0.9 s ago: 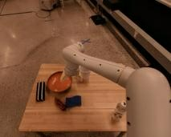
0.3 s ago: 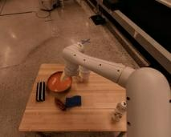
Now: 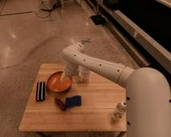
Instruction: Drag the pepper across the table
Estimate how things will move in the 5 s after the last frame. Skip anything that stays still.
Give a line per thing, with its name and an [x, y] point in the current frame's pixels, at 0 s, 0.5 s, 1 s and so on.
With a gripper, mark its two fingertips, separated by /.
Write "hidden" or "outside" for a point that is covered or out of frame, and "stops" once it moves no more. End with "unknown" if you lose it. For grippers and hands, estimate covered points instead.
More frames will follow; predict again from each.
dark red pepper: [60, 104] [60, 104] [60, 104] [60, 104] [60, 104] [60, 104] [60, 104] [60, 104] [60, 104] [61, 105] [64, 106]
robot's right gripper: [79, 81]/[61, 82] [79, 81]/[61, 82] [79, 81]/[61, 82] [79, 81]/[61, 83] [73, 88]/[55, 95] [68, 99]/[50, 109] [67, 105]/[50, 116] [68, 109]/[51, 119] [65, 112]/[57, 117] [65, 111]/[64, 111] [71, 111]/[70, 112]

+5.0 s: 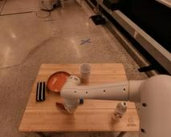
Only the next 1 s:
dark red pepper: [64, 106] [72, 107] [80, 108]
robot's right gripper: [71, 111]/[70, 112] [78, 112]/[77, 112] [88, 112]/[88, 113]

